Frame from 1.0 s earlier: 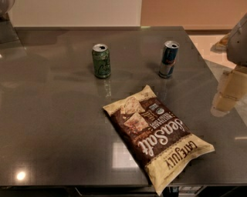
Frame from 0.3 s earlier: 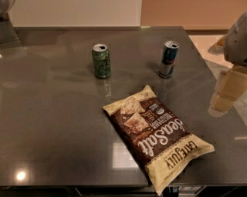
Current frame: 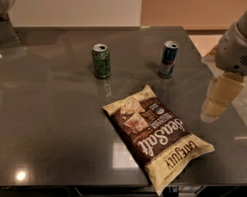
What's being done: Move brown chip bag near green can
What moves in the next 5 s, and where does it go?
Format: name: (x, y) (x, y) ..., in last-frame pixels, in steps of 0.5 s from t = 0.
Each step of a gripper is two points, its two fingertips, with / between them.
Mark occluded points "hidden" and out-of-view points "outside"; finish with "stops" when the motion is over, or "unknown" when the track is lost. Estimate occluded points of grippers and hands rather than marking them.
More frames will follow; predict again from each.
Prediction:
brown chip bag: (154, 134) (154, 134) (154, 134) (154, 134) (154, 134) (154, 134) (154, 134) (153, 132) (151, 127) (147, 117) (143, 107)
robot gripper: (207, 119)/(204, 60) (193, 134)/(196, 78) (183, 144)/(192, 90) (177, 150)/(190, 99) (174, 152)/(186, 103) (170, 155)/(181, 110) (167, 151)/(174, 123) (165, 142)/(169, 130) (163, 129)/(166, 123) (158, 118)/(161, 113) (153, 107)/(157, 102)

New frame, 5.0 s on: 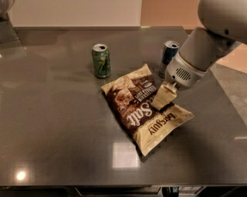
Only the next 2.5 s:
brown chip bag: (143, 107) (138, 102) (134, 98) (132, 95) stops
robot gripper: (153, 107)/(157, 102) (148, 102)/(152, 97) (144, 98)/(148, 93) (141, 95)/(145, 90) (139, 99)/(146, 83) (136, 102)/(147, 76)

